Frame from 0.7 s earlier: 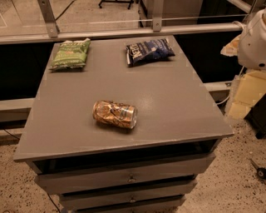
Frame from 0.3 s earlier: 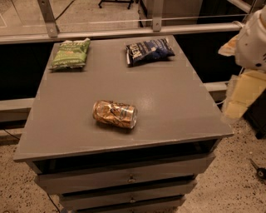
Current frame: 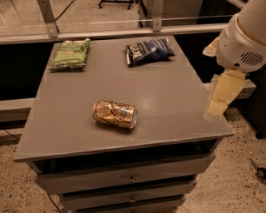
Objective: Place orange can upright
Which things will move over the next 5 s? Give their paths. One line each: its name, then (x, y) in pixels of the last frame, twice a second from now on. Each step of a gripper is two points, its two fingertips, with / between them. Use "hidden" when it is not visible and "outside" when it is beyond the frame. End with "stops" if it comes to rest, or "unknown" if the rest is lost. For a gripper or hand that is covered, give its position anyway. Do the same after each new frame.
orange can: (115, 114) (115, 114) (115, 114) (112, 111) (106, 103) (101, 98) (102, 88) (112, 77) (126, 64) (135, 67) (140, 77)
robot gripper: (210, 119)/(208, 106) (163, 120)/(163, 106) (130, 121)/(133, 104) (109, 123)/(115, 102) (100, 124)/(107, 99) (97, 115)/(102, 95) (98, 103)/(105, 85) (106, 90)/(113, 73) (119, 76)/(126, 60) (129, 80)/(135, 61) (134, 92)/(138, 70)

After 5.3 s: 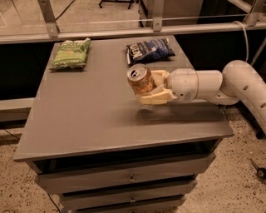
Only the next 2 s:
orange can: (143, 84) (144, 89) (145, 92) (147, 93) (147, 93)
robot gripper: (138, 99)/(140, 77) (137, 104)/(141, 81) (138, 106)/(141, 85) (144, 116)/(148, 86) (161, 126)/(158, 79)

